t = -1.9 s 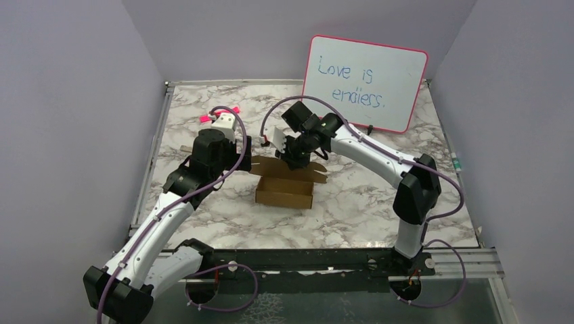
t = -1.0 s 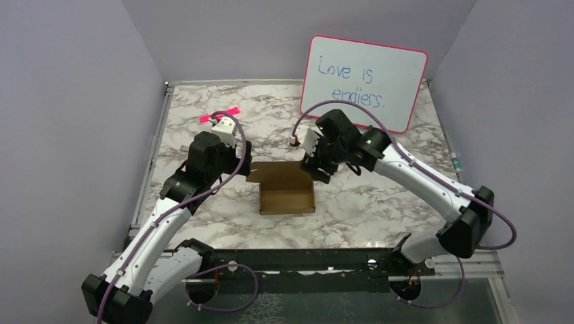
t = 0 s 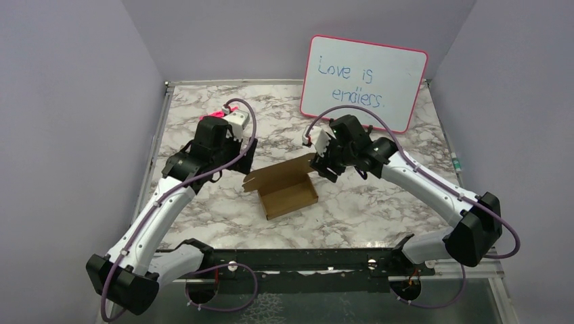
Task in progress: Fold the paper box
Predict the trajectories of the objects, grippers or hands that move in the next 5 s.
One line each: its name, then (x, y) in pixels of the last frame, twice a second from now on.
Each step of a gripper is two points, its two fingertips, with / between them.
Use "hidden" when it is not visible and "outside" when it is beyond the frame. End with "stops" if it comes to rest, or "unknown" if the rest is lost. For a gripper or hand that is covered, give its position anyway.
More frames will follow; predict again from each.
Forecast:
brown cardboard box: (285, 185) (286, 186) (286, 186) (287, 184) (287, 184) (287, 184) (288, 181) (289, 178) stops
robot's left gripper: (225, 150)/(251, 160) (225, 160)/(251, 168) (229, 161)/(254, 168) (232, 155)/(255, 164) (230, 152)/(254, 163) (232, 157)/(254, 169) (240, 162)/(258, 175) (246, 161)/(260, 175) (250, 154)/(258, 165) (254, 163)/(259, 169) (258, 163)/(260, 166)
robot's right gripper: (320, 174)/(327, 157) (312, 169)/(316, 154) (314, 165)/(315, 158) (320, 162)/(322, 158) (320, 164)/(323, 155) (312, 162)/(314, 154) (313, 161)/(313, 160) (316, 158)/(317, 158) stops

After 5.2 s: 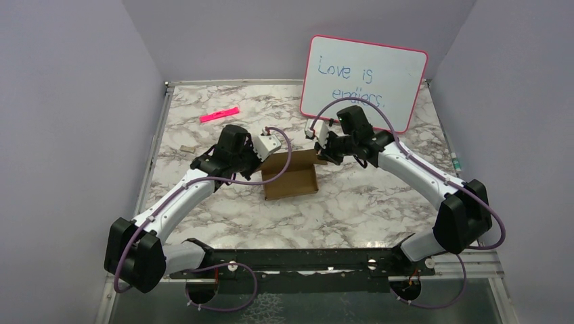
brown cardboard box: (291, 174) (291, 171) (291, 169) (286, 172) (286, 175) (286, 180) (287, 186) (290, 192) stops
robot's left gripper: (260, 165)/(260, 165) (261, 163)/(261, 163) (263, 160)/(263, 160) (261, 160)/(261, 160) (262, 163)/(262, 163) (262, 167)/(264, 167) (260, 177)/(265, 176) (247, 179)/(262, 178) (243, 159)/(261, 158) (255, 165)/(268, 166) (255, 190)/(266, 190)
robot's right gripper: (318, 157)/(318, 157) (319, 154)/(320, 154) (318, 154)/(318, 154) (311, 160)/(312, 160) (311, 165)/(312, 165) (312, 173)/(314, 173) (315, 183)/(319, 183) (315, 187)/(332, 187) (316, 169)/(336, 167) (310, 173)/(327, 171) (315, 195)/(330, 192)

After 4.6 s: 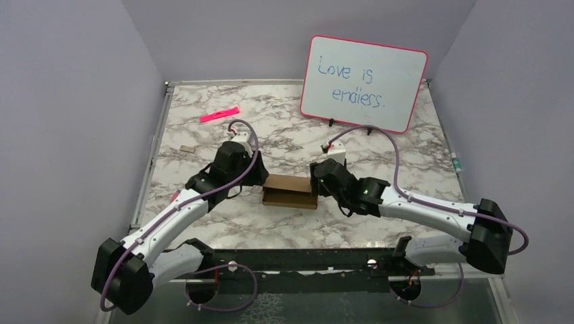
robot's left gripper: (256, 172)/(268, 173) (255, 190)/(267, 189) (258, 191)/(268, 190) (258, 187)/(270, 186) (248, 184)/(267, 182) (248, 188)/(269, 185) (254, 188)/(274, 185) (265, 174)/(285, 173) (240, 145)/(266, 145) (221, 157)/(248, 160) (218, 156)/(246, 160)
robot's right gripper: (312, 180)/(329, 177) (314, 196)/(330, 193) (312, 193)/(325, 191) (311, 185)/(327, 182) (319, 186)/(339, 181) (318, 194)/(339, 184) (308, 199)/(324, 184) (294, 212)/(304, 190) (291, 219)/(297, 196) (291, 216)/(294, 194) (291, 209)/(292, 194)

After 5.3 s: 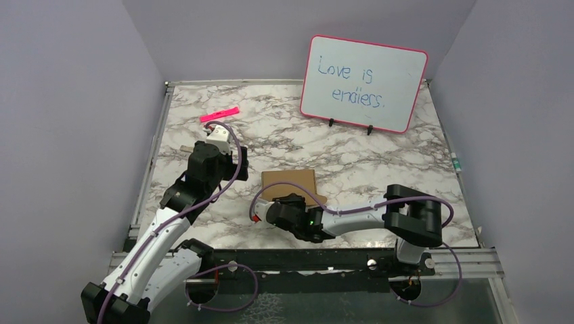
robot's left gripper: (219, 157)/(246, 161) (222, 157)/(249, 162) (222, 157)/(248, 162) (218, 156)/(245, 160) (213, 155)/(240, 158) (227, 158)/(252, 165) (239, 162)/(260, 172) (250, 166)/(267, 177) (255, 171)/(267, 179) (267, 177)/(268, 178) (263, 178)/(265, 178)
robot's right gripper: (291, 200)/(291, 195) (291, 197)/(291, 197) (291, 203)/(291, 203) (289, 186)/(289, 186) (298, 192)/(298, 192) (298, 184)/(301, 174) (323, 187)/(333, 176) (328, 191)/(334, 186) (328, 186)/(328, 186) (325, 186)/(325, 186) (319, 184)/(319, 184)

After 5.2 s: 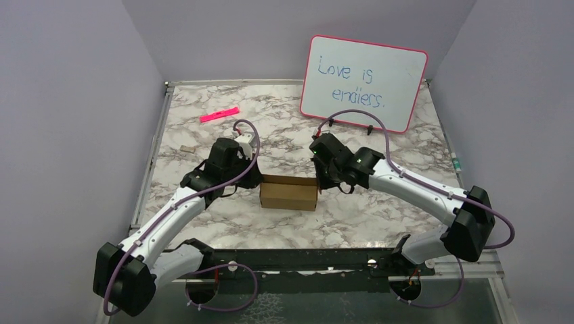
brown cardboard box: (289, 192) (289, 193) (291, 194) (292, 196) (292, 200) (294, 201) (295, 204) (295, 205) (296, 205) (298, 203) (301, 199)
robot's left gripper: (263, 178)/(264, 179) (263, 180)/(264, 180) (263, 182)/(264, 182) (263, 186)/(265, 186) (264, 188)/(266, 188) (265, 194)/(269, 194) (258, 194)/(272, 195) (260, 197)/(271, 195) (267, 201)/(272, 200) (269, 200)/(274, 199) (271, 190)/(279, 188)
robot's right gripper: (318, 184)/(318, 184) (318, 183)/(318, 183) (317, 179)/(317, 179) (318, 183)/(319, 183) (319, 187)/(320, 186) (320, 190)/(323, 190) (319, 196)/(332, 192) (321, 191)/(333, 190) (323, 198)/(331, 198) (321, 200)/(327, 200) (327, 196)/(331, 196)

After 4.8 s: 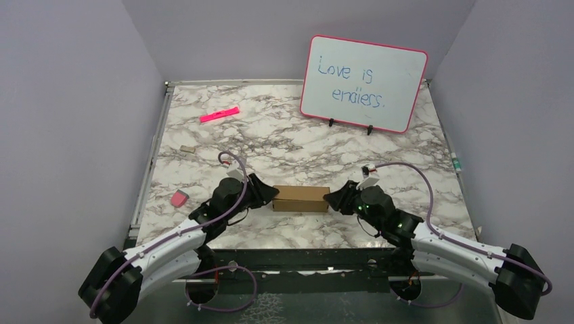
brown cardboard box: (301, 199) (301, 200) (300, 197) (296, 190) (294, 186) (293, 184) (291, 180) stops
robot's left gripper: (273, 192)/(278, 191) (266, 195)/(276, 193) (271, 193)/(276, 191) (268, 181)/(272, 179) (269, 180)/(272, 178) (268, 186)/(274, 183) (263, 190)/(270, 186) (261, 184)/(270, 180) (262, 193)/(270, 188) stops
robot's right gripper: (325, 196)/(330, 196) (327, 198)/(331, 198) (324, 195)/(327, 195) (319, 189)/(322, 190) (319, 188)/(323, 189) (320, 188)/(326, 190) (324, 186)/(328, 187) (323, 167)/(330, 168) (319, 157)/(325, 158) (313, 158)/(317, 158) (312, 159)/(313, 159)

